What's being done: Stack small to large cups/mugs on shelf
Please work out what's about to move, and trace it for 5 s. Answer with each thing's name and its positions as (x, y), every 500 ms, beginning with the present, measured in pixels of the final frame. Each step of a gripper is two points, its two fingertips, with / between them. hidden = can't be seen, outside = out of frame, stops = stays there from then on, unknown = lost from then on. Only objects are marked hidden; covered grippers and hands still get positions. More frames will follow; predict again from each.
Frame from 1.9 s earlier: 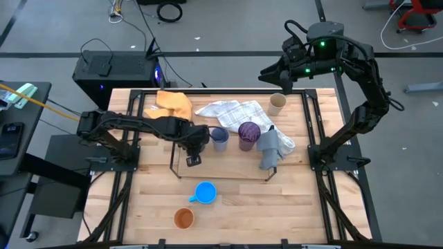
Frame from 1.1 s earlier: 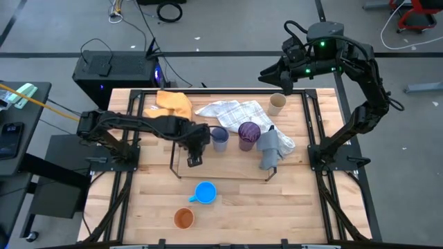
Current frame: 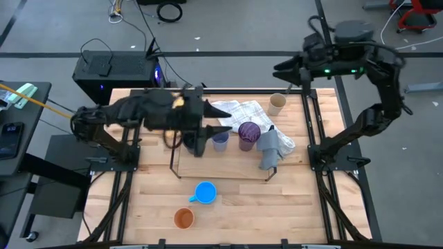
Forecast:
robot's left gripper: (232, 116)/(232, 128) (237, 152)/(238, 164) (235, 175)/(236, 185) (212, 172)/(215, 179) (207, 178)/(209, 183) (204, 173)/(209, 182) (200, 177)/(204, 186) (204, 179)/(208, 188) (205, 179)/(208, 188) (204, 181)/(205, 188) (203, 185)/(203, 186)
robot's right gripper: (273, 73)/(274, 67) (294, 72)/(295, 66) (294, 74)/(295, 68) (292, 76)/(293, 70) (287, 77)/(289, 71) stops

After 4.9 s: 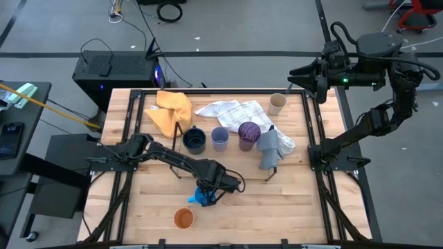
bright blue mug: (204, 194) (204, 185) (204, 175) (204, 169) (204, 167) stops
robot's left gripper: (204, 185)/(204, 185) (200, 179)/(200, 179) (204, 165)/(204, 166) (203, 159)/(203, 160) (200, 158)/(200, 158) (200, 154)/(200, 154) (201, 154)/(201, 154) (201, 154)/(201, 155) stops

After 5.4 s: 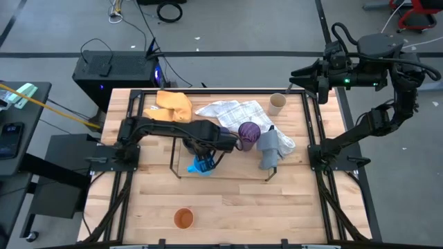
robot's left gripper: (199, 151)/(201, 155) (202, 145)/(204, 150) (245, 117)/(247, 123) (211, 88)/(213, 94) (208, 145)/(208, 151) (208, 141)/(209, 147) (208, 141)/(208, 147) (208, 138)/(209, 144) (208, 131)/(209, 137) (209, 127)/(210, 133) (209, 127)/(210, 133)
robot's right gripper: (289, 79)/(291, 74) (289, 79)/(291, 74) (291, 76)/(294, 70) (303, 69)/(307, 64) (315, 67)/(319, 63) (295, 80)/(300, 76) (279, 87)/(284, 84) (274, 83)/(279, 81) (283, 89)/(288, 86) (281, 96)/(286, 94) (278, 100)/(283, 97)

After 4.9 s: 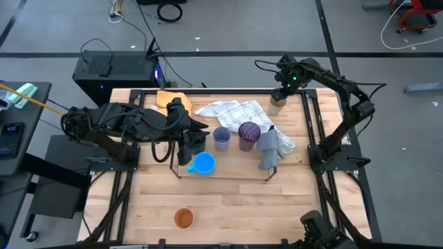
beige cup: (277, 104) (276, 104) (276, 103) (276, 101) (274, 96) (255, 111) (240, 136) (234, 138) (234, 142) (233, 142) (231, 138)
robot's left gripper: (209, 127)/(210, 133) (209, 127)/(210, 133) (209, 127)/(210, 133) (209, 126)/(210, 131) (209, 123)/(210, 128) (213, 117)/(214, 123) (216, 135)/(215, 142) (227, 132)/(226, 142) (230, 137)/(228, 146) (233, 140)/(231, 147) (233, 143)/(233, 143)
robot's right gripper: (278, 99)/(283, 96) (278, 98)/(283, 96) (278, 98)/(280, 97) (280, 95)/(280, 95) (280, 87)/(280, 87) (259, 106)/(259, 106) (240, 131)/(240, 131) (238, 130)/(238, 130) (234, 133)/(234, 133) (231, 134)/(231, 134) (230, 132)/(230, 132)

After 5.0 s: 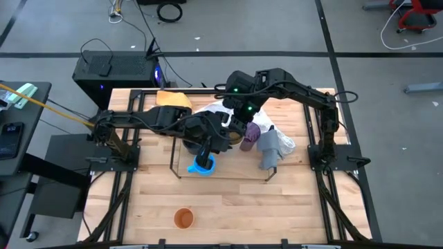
robot's left gripper: (233, 143)/(233, 143) (232, 139)/(232, 139) (230, 140)/(230, 141) (236, 157)/(236, 157) (238, 164)/(238, 164) (232, 157)/(232, 158) (236, 163)/(236, 163) (233, 168)/(233, 168) (235, 167)/(235, 167) (234, 164)/(237, 170) (233, 160)/(237, 168)
robot's right gripper: (230, 132)/(230, 132) (227, 127)/(229, 121) (239, 105)/(242, 100) (276, 64)/(281, 59) stops

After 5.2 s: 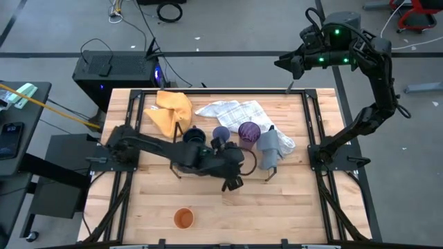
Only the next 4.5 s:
robot's left gripper: (239, 157)/(243, 165) (226, 146)/(229, 155) (201, 129)/(205, 137) (173, 108)/(177, 116) (147, 93)/(152, 100) (145, 101)/(148, 109) (168, 166)/(170, 174) (174, 196)/(176, 201) (182, 196)/(186, 202) (180, 208)/(184, 215)
robot's right gripper: (274, 63)/(279, 59) (272, 71)/(275, 65) (250, 121)/(250, 111) (218, 170)/(217, 158) (192, 192)/(191, 180) (185, 204)/(184, 193) (236, 110)/(237, 99) (257, 89)/(258, 79) (261, 90)/(263, 80) (266, 91)/(267, 82)

